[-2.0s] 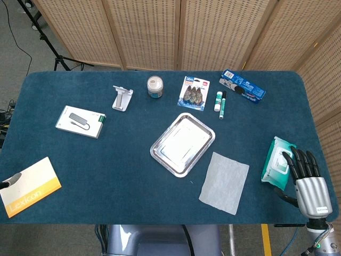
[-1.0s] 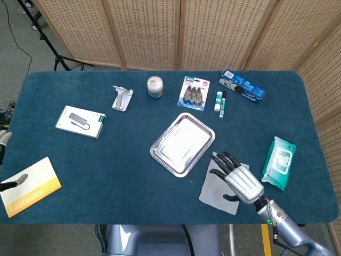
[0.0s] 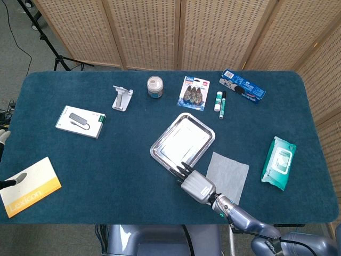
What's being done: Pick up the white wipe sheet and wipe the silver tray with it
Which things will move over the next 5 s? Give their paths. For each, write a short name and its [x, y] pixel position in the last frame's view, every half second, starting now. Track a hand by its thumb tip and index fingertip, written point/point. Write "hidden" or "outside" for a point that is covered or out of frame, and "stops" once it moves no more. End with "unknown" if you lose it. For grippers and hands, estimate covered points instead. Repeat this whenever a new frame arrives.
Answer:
white wipe sheet: [224, 183] [224, 183] [224, 183] [224, 183] [224, 182] [218, 178] [196, 167] [183, 158] [179, 149] [183, 148] [185, 147]
right robot hand: [196, 193]/[178, 181] [199, 194]/[180, 184] [204, 190]/[189, 182] [206, 188]/[195, 182] [206, 187]/[198, 182] [204, 176]/[196, 172] [184, 162]/[176, 157] [166, 155]/[158, 151] [160, 148]/[152, 143] [161, 146]/[150, 135] [160, 149]/[142, 132]

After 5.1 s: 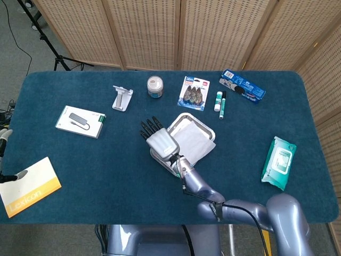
left robot hand: [28, 171]/[12, 130] [31, 171]/[17, 131] [32, 171]/[19, 131] [32, 172]/[19, 131] [32, 172]/[19, 131] [32, 172]/[19, 132] [32, 172]/[19, 132] [32, 172]/[19, 132] [33, 172]/[20, 132] stops
right robot hand: [159, 150]/[141, 132] [180, 153]/[166, 138] [195, 154]/[185, 140] [199, 156]/[189, 142] [196, 156]/[186, 141] [192, 153]/[182, 137] [188, 151]/[177, 133] [185, 156]/[174, 137] [201, 163]/[190, 145] [201, 163]/[190, 147] [199, 160]/[189, 145]

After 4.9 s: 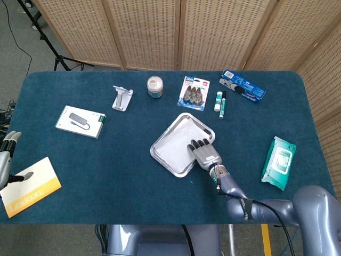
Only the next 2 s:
right robot hand: [199, 161]/[189, 146] [198, 158]/[189, 142] [195, 156]/[186, 139] [192, 155]/[182, 136] [192, 154]/[180, 133]

